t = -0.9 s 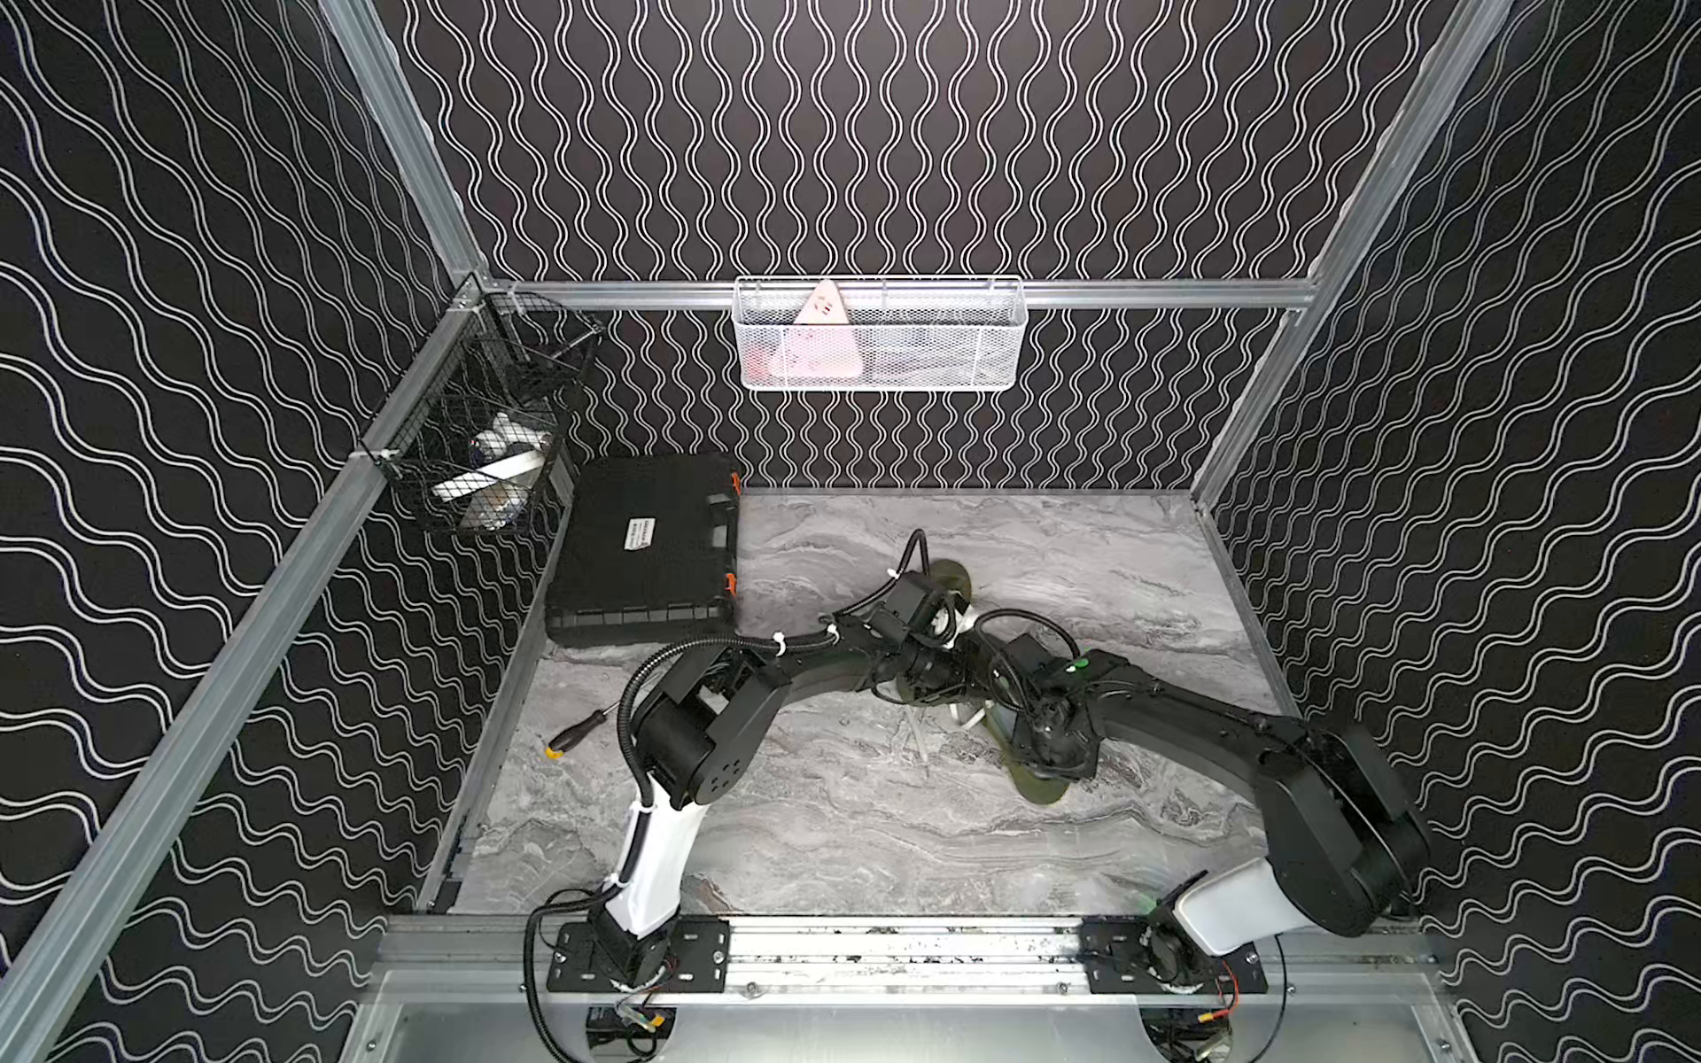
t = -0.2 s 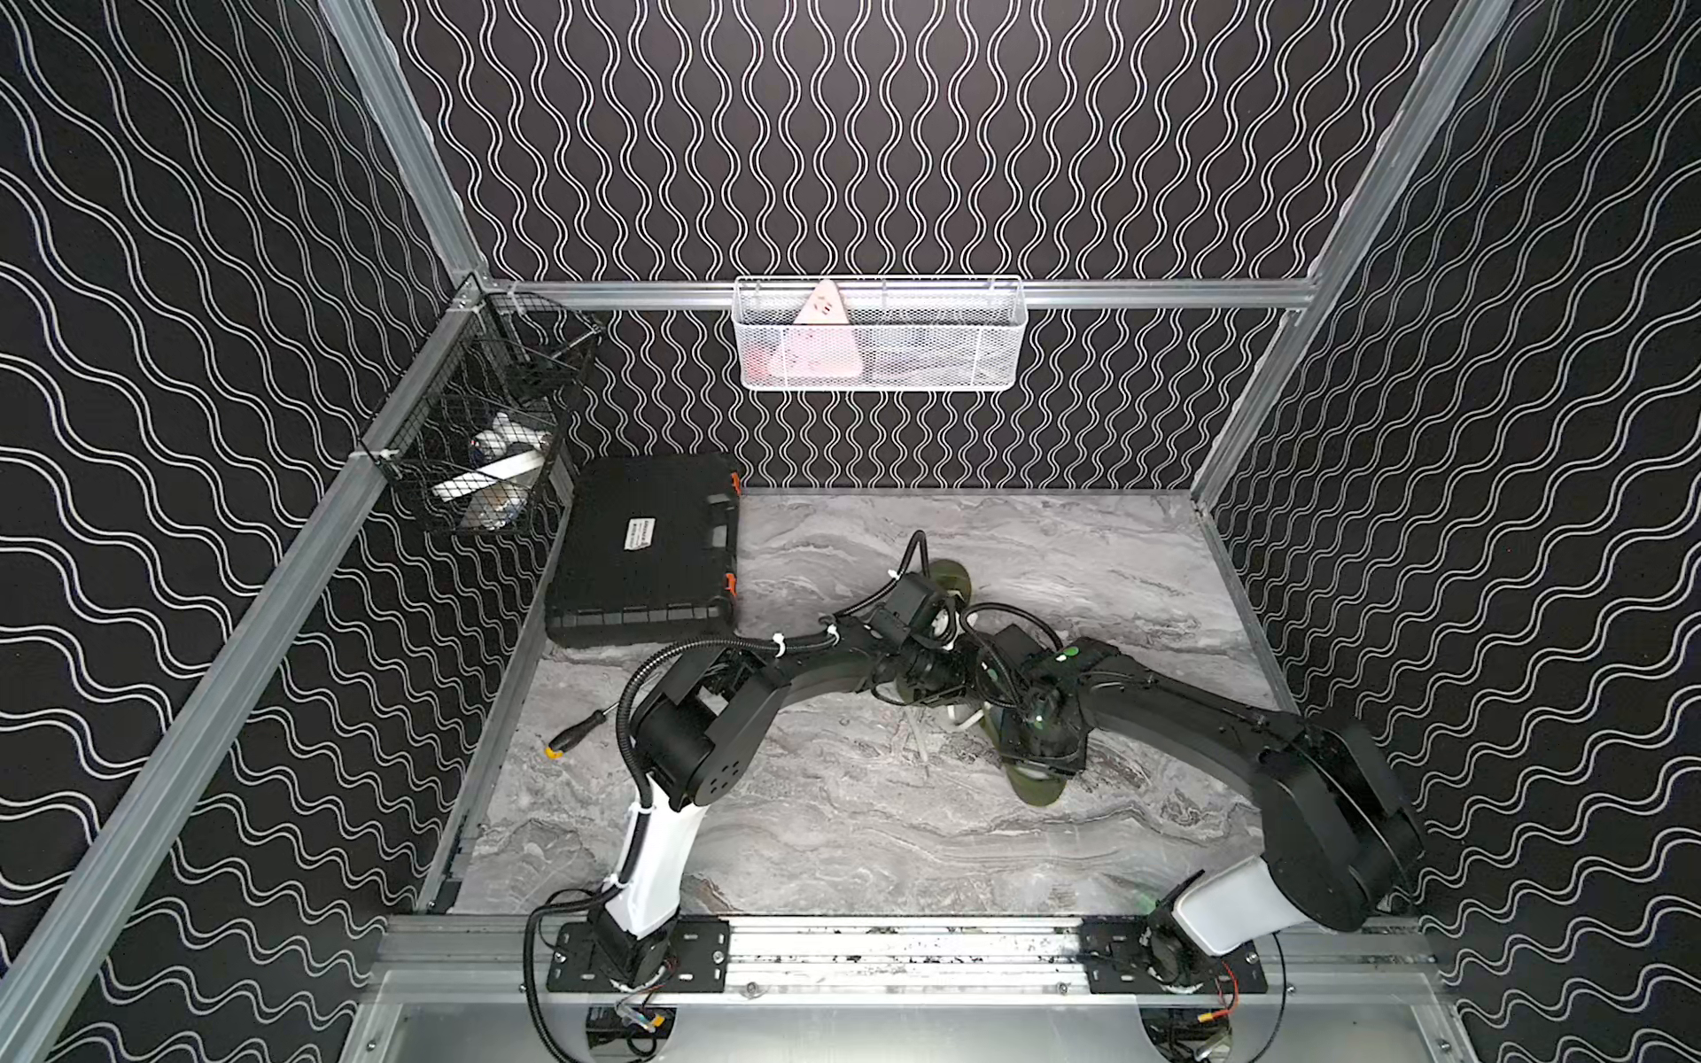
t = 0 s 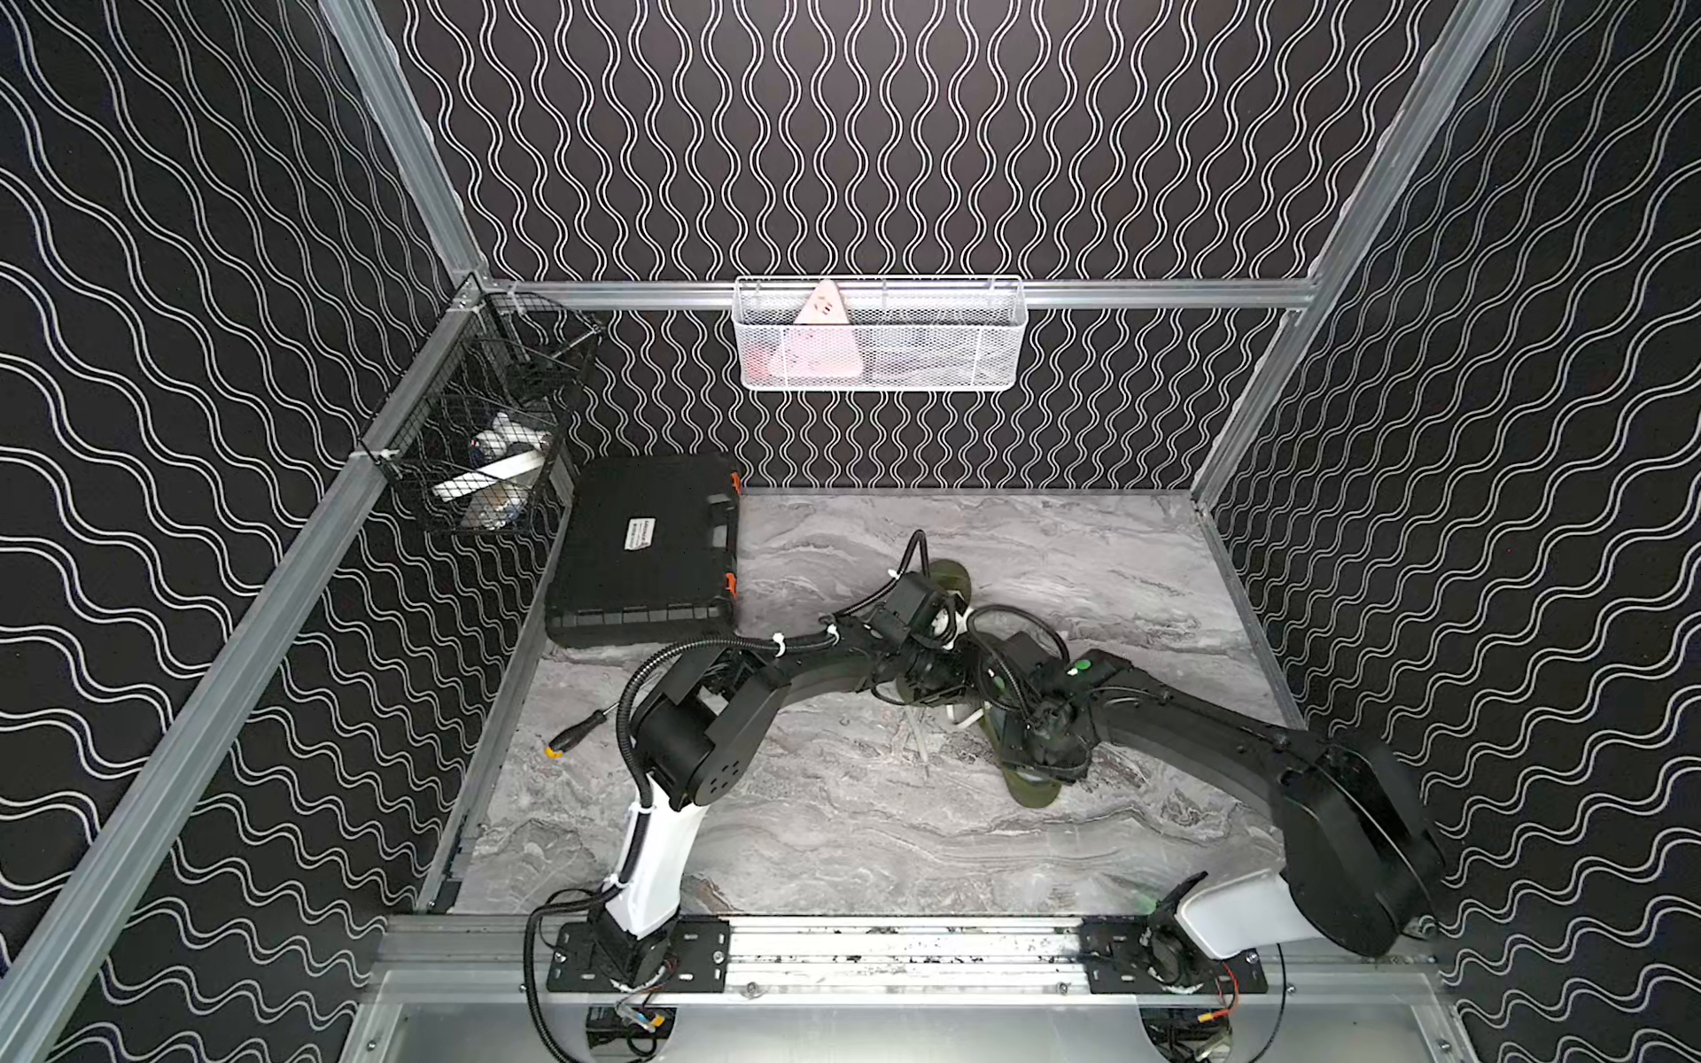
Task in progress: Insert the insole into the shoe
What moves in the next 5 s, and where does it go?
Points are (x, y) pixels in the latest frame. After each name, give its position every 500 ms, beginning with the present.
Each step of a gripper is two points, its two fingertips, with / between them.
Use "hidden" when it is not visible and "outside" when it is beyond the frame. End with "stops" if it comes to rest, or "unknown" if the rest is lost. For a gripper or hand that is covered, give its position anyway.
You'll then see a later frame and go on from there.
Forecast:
olive green shoe with white laces: (1010, 723) (1009, 723) (1008, 723) (1009, 720) (1014, 718) (1026, 720) (1031, 733) (1028, 732) (1017, 715) (1001, 679) (995, 658)
light blue insole: (1015, 733) (1014, 732) (1013, 731) (1015, 734) (1019, 730) (1026, 731) (1037, 747) (1033, 745) (1022, 729) (1004, 693) (997, 670)
robot's left gripper: (996, 696)/(998, 695) (997, 695)/(999, 695) (997, 695)/(1000, 694) (997, 697)/(999, 696) (1000, 693)/(1002, 692) (1011, 693)/(1014, 693) (1016, 700)/(1047, 705) (933, 628)/(968, 627) (875, 638)/(910, 634) (864, 642)/(899, 637) (860, 644)/(895, 640)
robot's right gripper: (1013, 765)/(1044, 773) (1023, 775)/(1047, 782) (1025, 775)/(1047, 784) (1017, 748)/(1049, 761) (1013, 733)/(1045, 747) (1045, 698)/(1080, 715) (1065, 700)/(1113, 717) (1043, 724)/(1093, 737) (1040, 731)/(1050, 733) (1037, 701)/(1039, 701) (1021, 669)/(1023, 670)

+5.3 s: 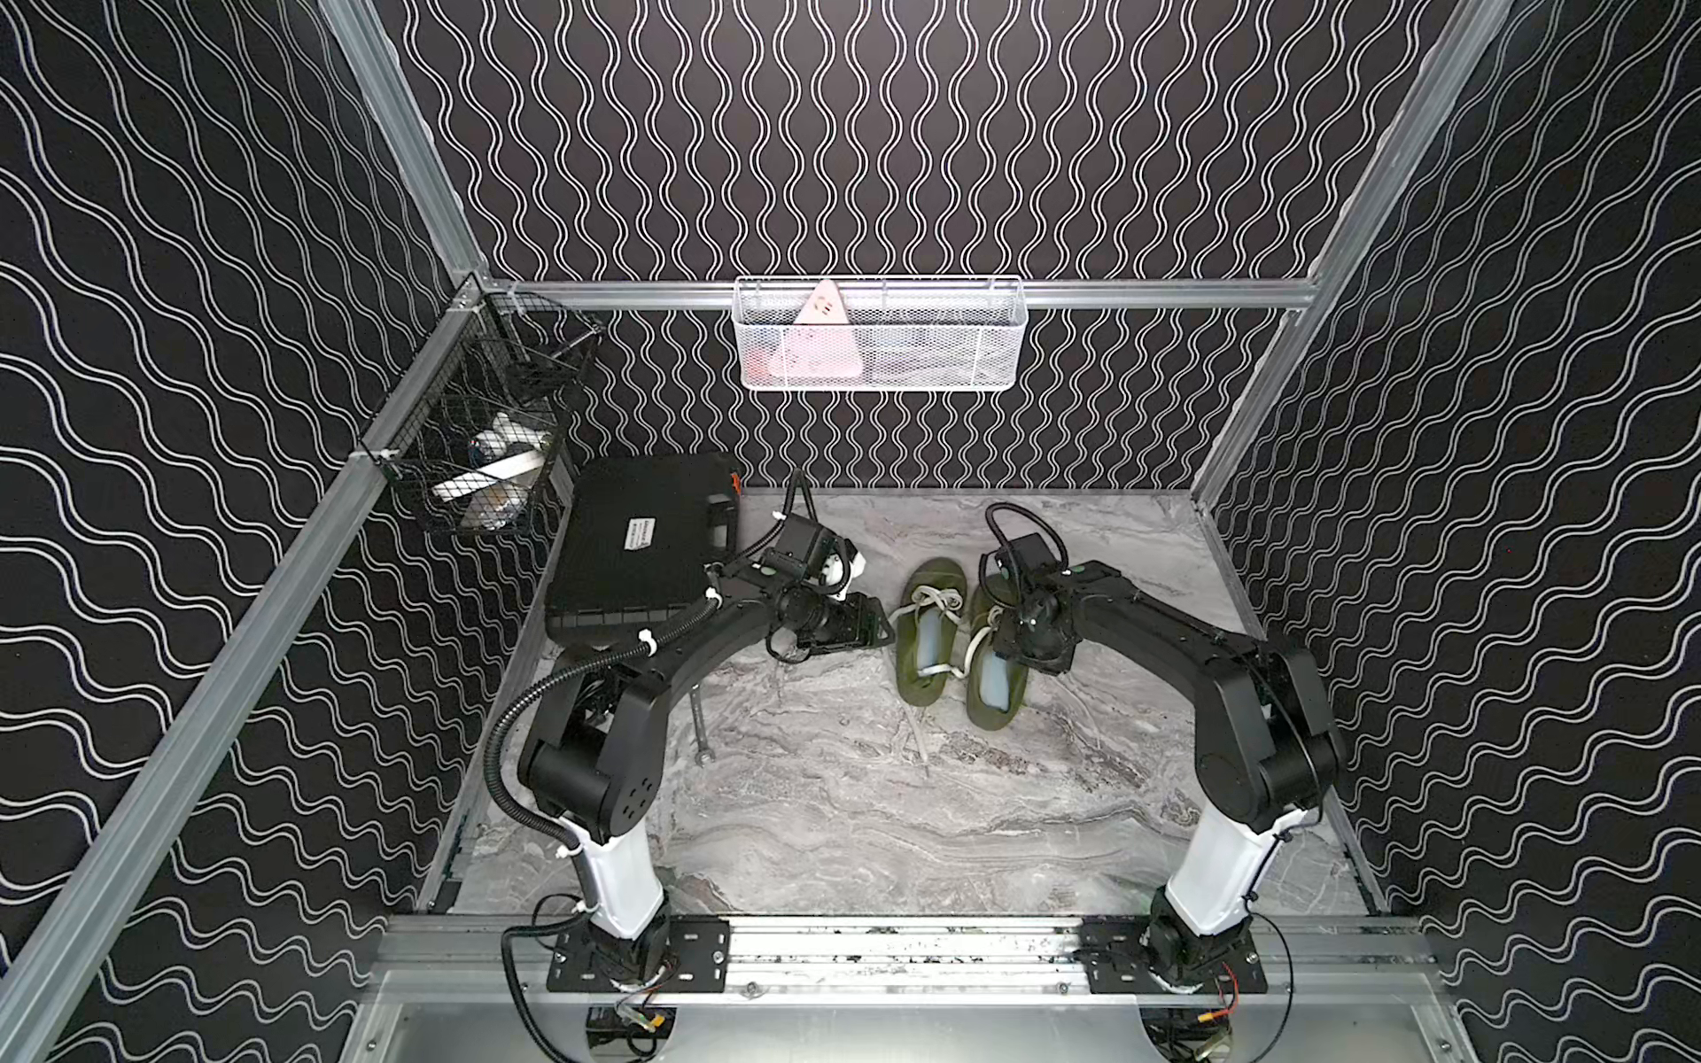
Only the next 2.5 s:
robot's left gripper: (858, 643)/(894, 639) (803, 624)/(854, 614) (694, 617)/(759, 619) (682, 645)/(748, 651) (676, 644)/(741, 646) (670, 636)/(735, 637)
robot's right gripper: (1008, 653)/(1036, 662) (1041, 641)/(1110, 659) (1131, 644)/(1200, 670) (1145, 633)/(1204, 666) (1115, 650)/(1174, 674) (1122, 635)/(1183, 659)

